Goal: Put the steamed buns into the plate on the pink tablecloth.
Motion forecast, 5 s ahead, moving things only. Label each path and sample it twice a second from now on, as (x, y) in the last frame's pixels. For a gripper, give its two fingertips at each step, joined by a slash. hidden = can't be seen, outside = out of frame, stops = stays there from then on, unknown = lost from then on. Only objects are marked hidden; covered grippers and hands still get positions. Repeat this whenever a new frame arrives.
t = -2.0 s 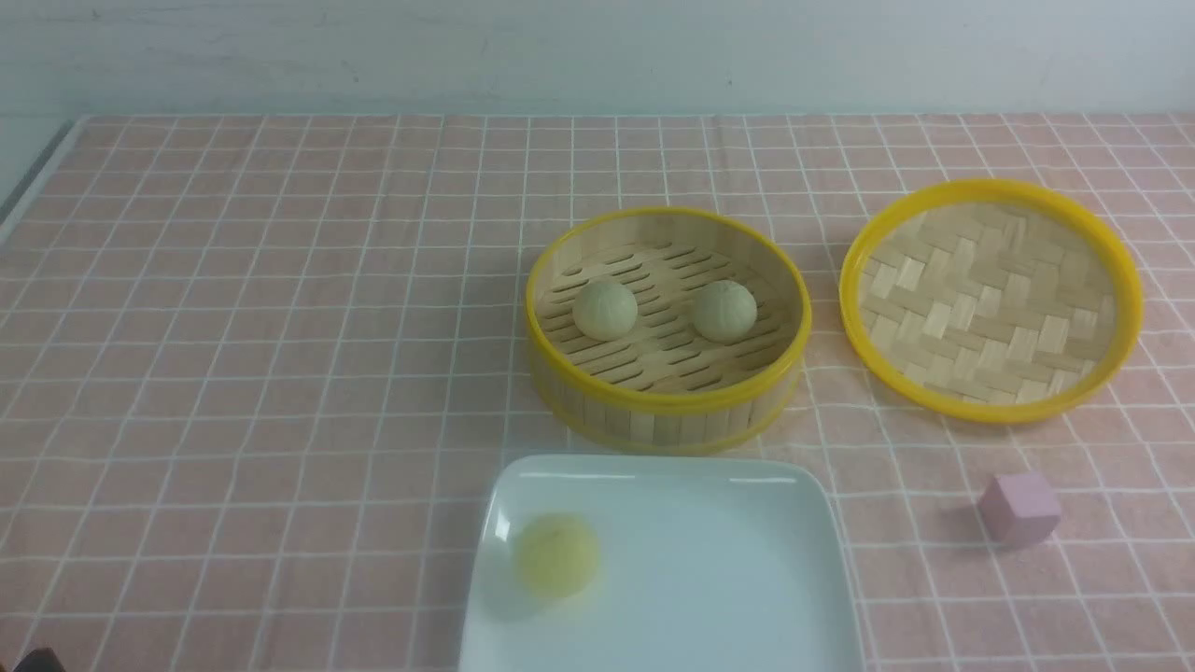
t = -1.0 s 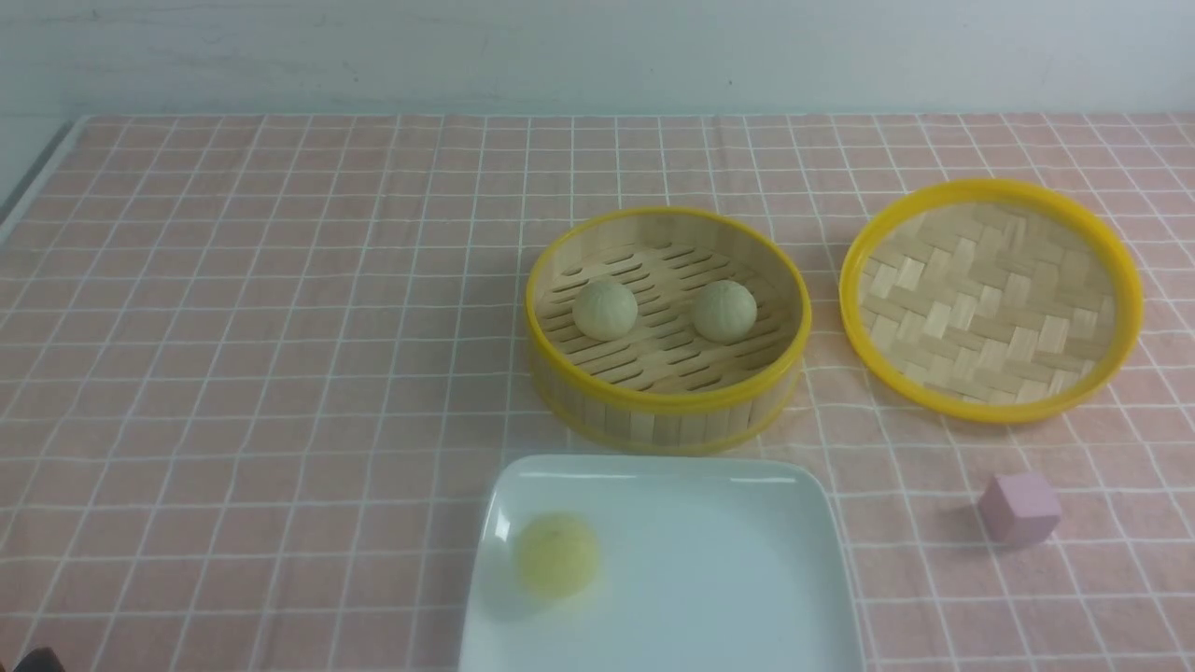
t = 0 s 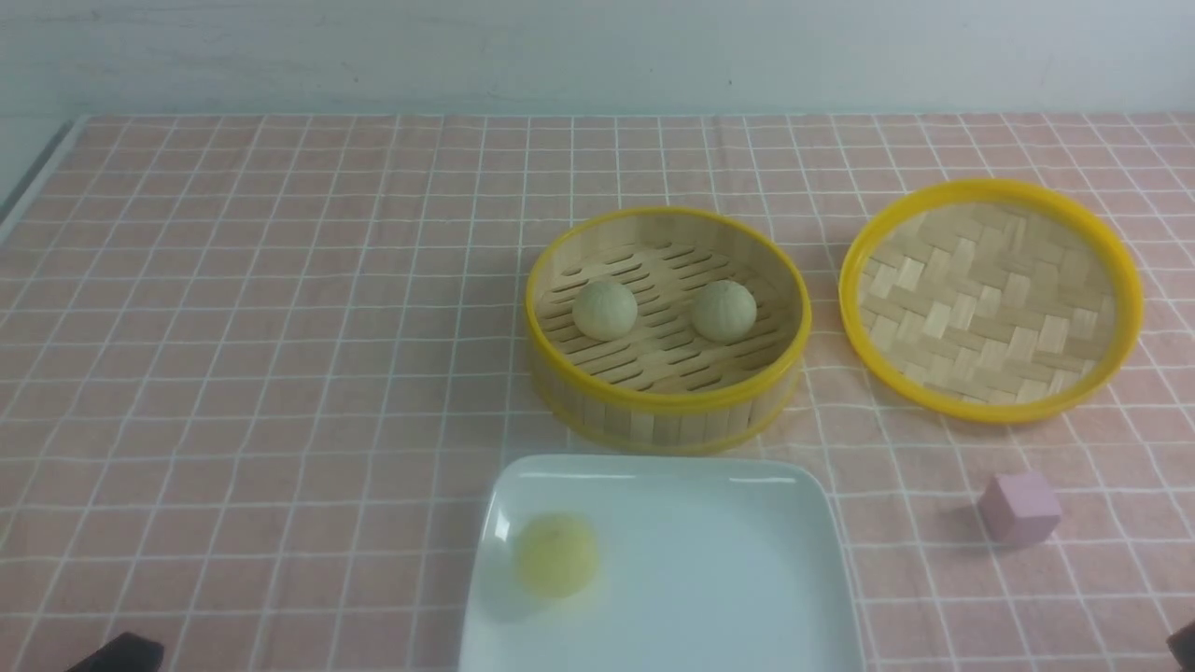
white steamed bun: (724, 310) (724, 310) (724, 310) (724, 310) (726, 310) (732, 330) (744, 423) (757, 516) (764, 572) stops
robot's left gripper: outside/(141, 651) outside/(166, 665) outside outside outside outside outside (183, 670)/(226, 655) outside/(221, 668) (432, 533)/(432, 533) (566, 340)/(592, 340)
robot's right gripper: (1192, 643)/outside outside outside (833, 461)/(839, 461) (709, 270)/(746, 257) (736, 276)/(739, 275) (738, 455)/(741, 453) (734, 543)/(776, 523) (995, 434)/(1031, 415) outside outside

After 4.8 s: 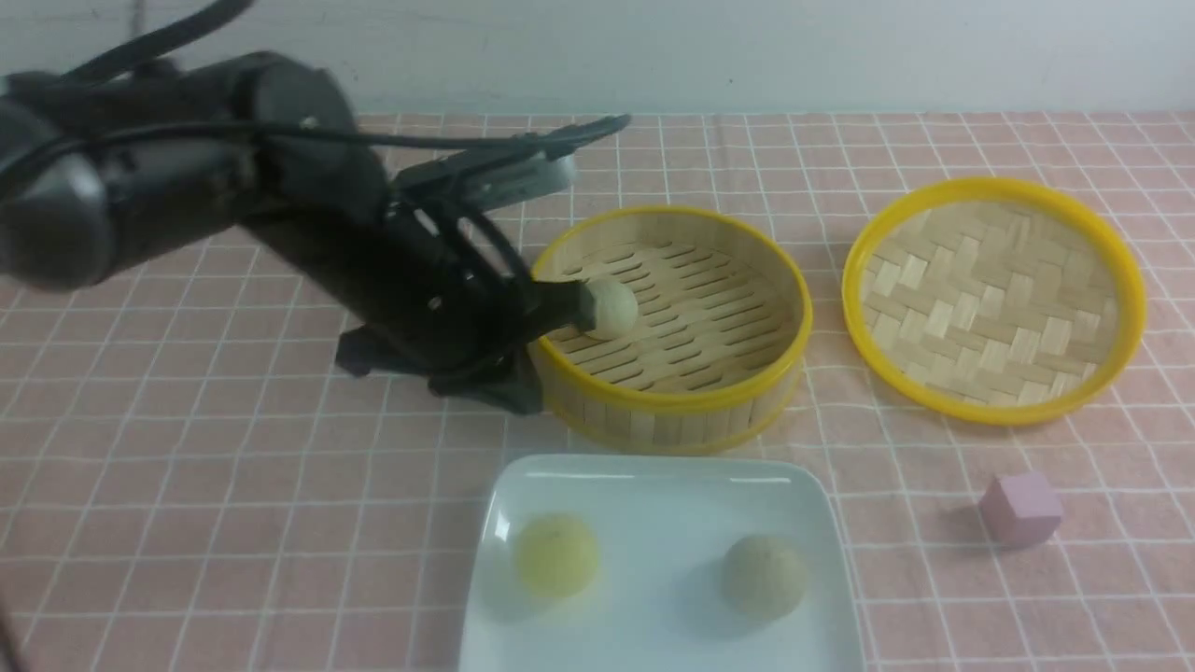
white steamed bun: (605, 308) (592, 278) (580, 248) (566, 289) (633, 510) (676, 590) (677, 607) stops
robot's left gripper: (535, 402)/(539, 401) (592, 280)/(635, 286) (623, 308)/(626, 308) (559, 264)/(564, 265) (628, 493)/(634, 493) (662, 562)/(691, 567) (647, 472)/(707, 489) (667, 452)/(702, 461) (665, 440)/(698, 450) (626, 394)/(660, 407) (226, 167)/(234, 170)

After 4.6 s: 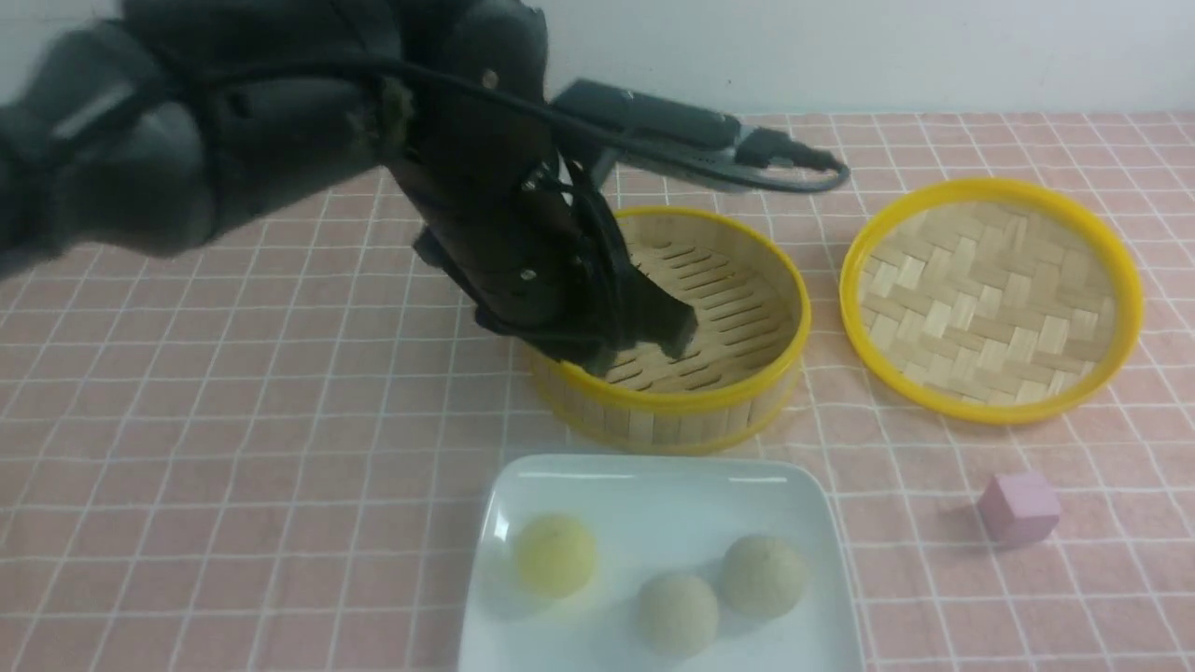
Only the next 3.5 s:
robot's left gripper: (584, 355)/(619, 369) (73, 148)/(74, 149) outside (95, 584)/(98, 585) (125, 601)/(132, 603) outside/(35, 670) outside outside

